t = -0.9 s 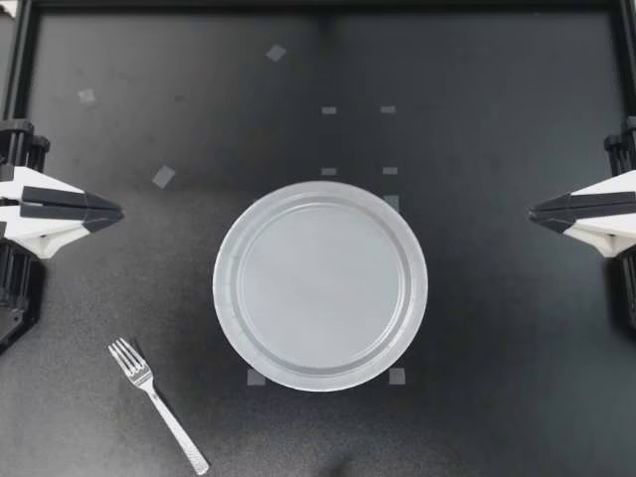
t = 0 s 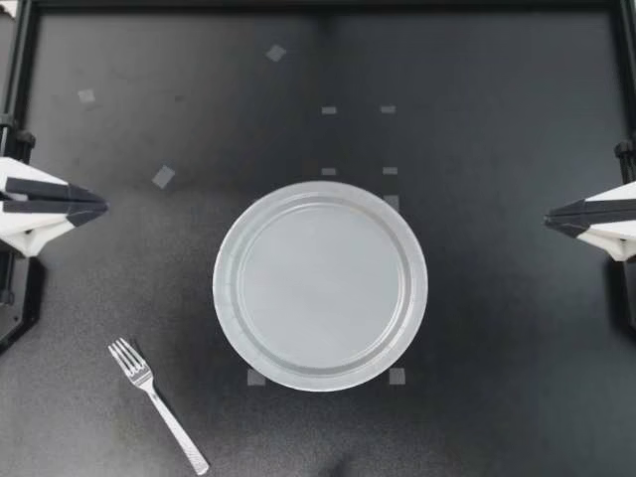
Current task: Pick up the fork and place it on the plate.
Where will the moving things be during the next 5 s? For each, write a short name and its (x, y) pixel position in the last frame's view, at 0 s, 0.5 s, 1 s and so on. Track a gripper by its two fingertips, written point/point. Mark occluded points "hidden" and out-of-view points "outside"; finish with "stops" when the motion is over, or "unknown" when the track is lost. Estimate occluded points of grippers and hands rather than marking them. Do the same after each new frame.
silver fork: (157, 402) (157, 402) (157, 402) (157, 402) (157, 402) (158, 402) (161, 401) (182, 390) (198, 189) (275, 192) (303, 211)
robot's left gripper: (98, 198)/(97, 210) (115, 200)/(109, 243) (153, 335)/(136, 372) (151, 371)/(134, 401) (164, 391)/(144, 418) (164, 390)/(144, 417) (163, 390)/(144, 416) (171, 407)/(170, 409) (221, 192)/(220, 194) (265, 209)/(265, 208) (303, 224)/(303, 223)
robot's right gripper: (558, 206)/(558, 206) (554, 208)/(554, 208) (548, 184)/(548, 184) (539, 191)/(539, 191) (539, 195)/(539, 195) (539, 196)/(539, 196) (539, 196)/(539, 196) (540, 195)/(540, 195) (511, 158)/(511, 155) (409, 131)/(428, 96) (330, 131)/(339, 110)

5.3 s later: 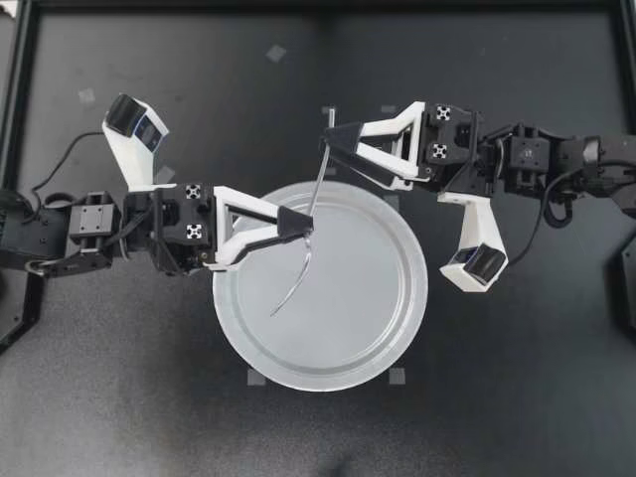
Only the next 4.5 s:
silver fork: (309, 215) (312, 215) (314, 215) (350, 223) (434, 241) (452, 254) (454, 260) stops
robot's left gripper: (303, 227)/(303, 226) (303, 247)/(303, 247) (304, 237)/(298, 248) (220, 179)/(217, 256) (240, 206)/(237, 280) (250, 217)/(245, 292) (256, 218)/(250, 295) (255, 219)/(249, 295) (255, 219)/(249, 295) (272, 210)/(266, 290)
robot's right gripper: (330, 131)/(336, 116) (327, 141)/(328, 138) (326, 146)/(327, 142) (401, 151)/(400, 139) (495, 245)/(494, 236) (514, 266)/(515, 258) (515, 274)/(516, 267) (508, 283)/(512, 258) (476, 268)/(480, 234) (378, 199)/(385, 157)

